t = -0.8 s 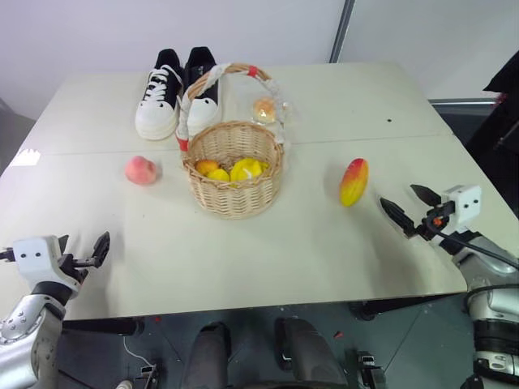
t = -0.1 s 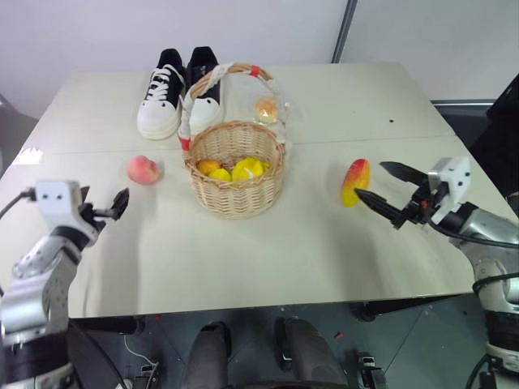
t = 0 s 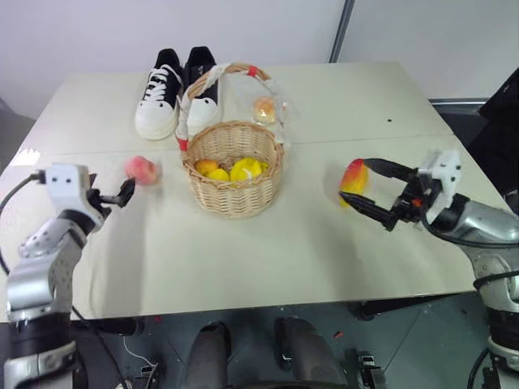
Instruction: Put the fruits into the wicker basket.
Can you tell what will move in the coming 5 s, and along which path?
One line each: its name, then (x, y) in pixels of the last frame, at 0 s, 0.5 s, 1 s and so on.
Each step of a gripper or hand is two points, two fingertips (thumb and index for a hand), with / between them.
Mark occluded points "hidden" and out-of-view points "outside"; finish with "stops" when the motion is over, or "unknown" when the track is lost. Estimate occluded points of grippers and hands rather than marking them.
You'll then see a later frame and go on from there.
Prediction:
pink peach: (141, 170) (141, 170) (141, 170) (158, 173) (219, 158) (234, 169) (234, 169) (226, 167) (230, 165) (230, 164) (244, 155)
red-yellow mango: (354, 182) (354, 182) (354, 182) (354, 182) (354, 182) (354, 182) (357, 178) (253, 160) (251, 144) (251, 146) (266, 142)
wicker basket: (234, 159) (234, 159) (234, 159) (234, 159) (234, 159) (234, 160) (231, 160) (223, 160) (225, 157) (225, 157) (245, 150)
left gripper: (96, 173)/(134, 177) (126, 160)/(157, 161) (130, 164)/(149, 168) (147, 156)/(168, 171) (211, 136)/(234, 155) (221, 146)/(247, 173) (215, 151)/(241, 180) (149, 166)/(179, 187) (158, 164)/(188, 183) (167, 162)/(196, 183) (176, 161)/(204, 183)
right gripper: (339, 193)/(362, 160) (288, 210)/(303, 167) (284, 211)/(299, 168) (292, 202)/(308, 160) (306, 184)/(329, 152) (343, 165)/(373, 152) (349, 177)/(364, 156) (247, 173)/(266, 149) (221, 145)/(251, 126) (249, 130)/(268, 120) (294, 111)/(304, 109)
human hand: outside outside outside outside (474, 107)/(465, 105) (474, 106)/(469, 106) (473, 103)/(469, 103) (460, 100)/(455, 100) (465, 99)/(461, 99) (470, 107)/(464, 107) (478, 117)/(470, 116)

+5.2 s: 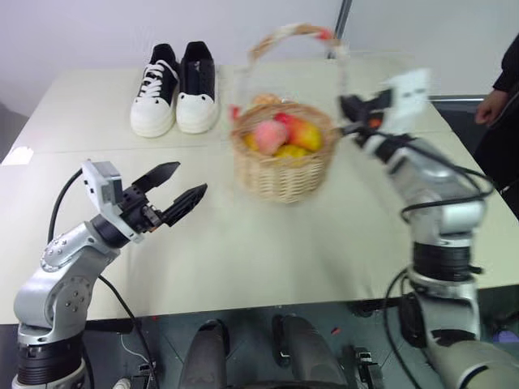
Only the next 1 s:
pink peach: (270, 138) (374, 122) (370, 122)
red-yellow mango: (298, 132) (392, 125) (387, 126)
wicker basket: (285, 138) (384, 126) (379, 125)
left gripper: (180, 163)/(208, 184) (193, 161)/(218, 184) (150, 186)/(179, 201)
right gripper: (340, 98)/(349, 96) (431, 112)/(438, 109) (396, 159)/(429, 145)
human hand: (487, 123)/(477, 122) outside (491, 134)/(479, 134)

